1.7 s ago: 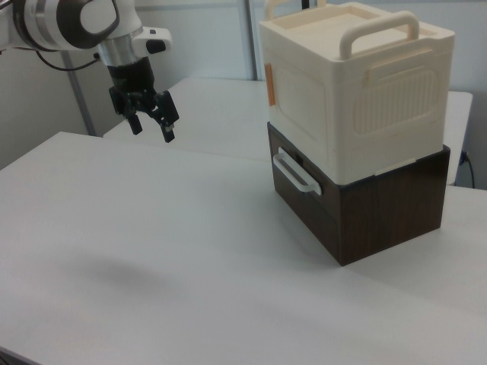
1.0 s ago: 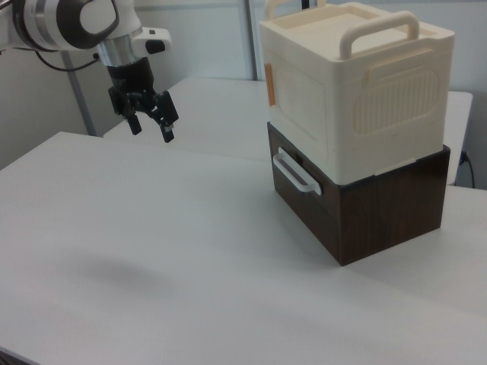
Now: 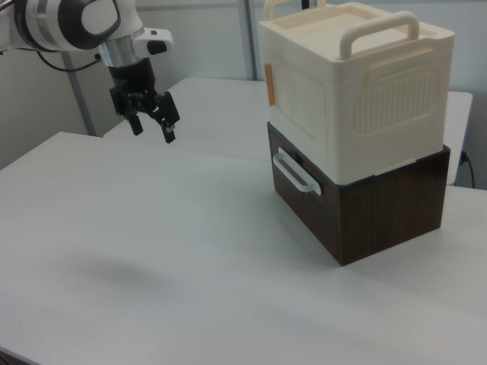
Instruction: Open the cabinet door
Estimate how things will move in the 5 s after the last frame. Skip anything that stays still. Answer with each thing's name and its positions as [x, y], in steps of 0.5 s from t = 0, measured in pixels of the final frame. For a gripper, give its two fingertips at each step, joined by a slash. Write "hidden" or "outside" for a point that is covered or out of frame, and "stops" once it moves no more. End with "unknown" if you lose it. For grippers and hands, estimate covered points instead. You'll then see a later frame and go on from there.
gripper: [171, 141]/[141, 135] [176, 125]/[145, 120] [208, 85]/[179, 84] [235, 50]/[225, 50] [243, 65]/[227, 66] [254, 80]/[241, 79] [269, 75]/[257, 70] [270, 72]/[261, 68] [270, 70]/[266, 68] stops

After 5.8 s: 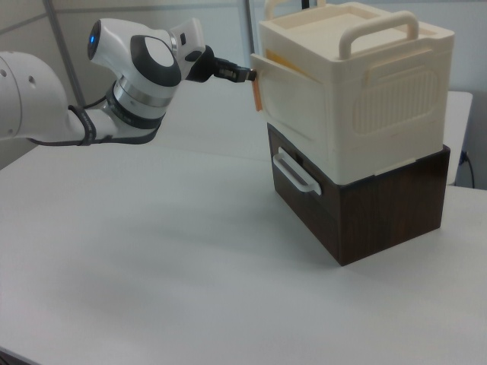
cream cabinet door with orange handle: [290, 103] [286, 105] [282, 107] [278, 109] [278, 109] [277, 110] [274, 113] [263, 123] [262, 130] [261, 137] [260, 137]
gripper: [254, 76]/[251, 74] [238, 94]/[233, 91] [221, 120]/[207, 104] [205, 95]/[201, 68] [233, 79]/[229, 49] [249, 89]/[246, 58] [254, 101]/[250, 72] [238, 116]/[233, 90] [234, 136]/[226, 114] [228, 122]/[219, 98] [186, 108]/[174, 86]

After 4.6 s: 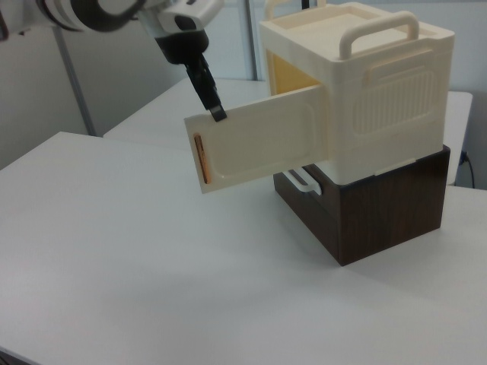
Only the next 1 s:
gripper: [222, 118]/[213, 93] [178, 108]/[163, 87] [165, 118]/[136, 105]

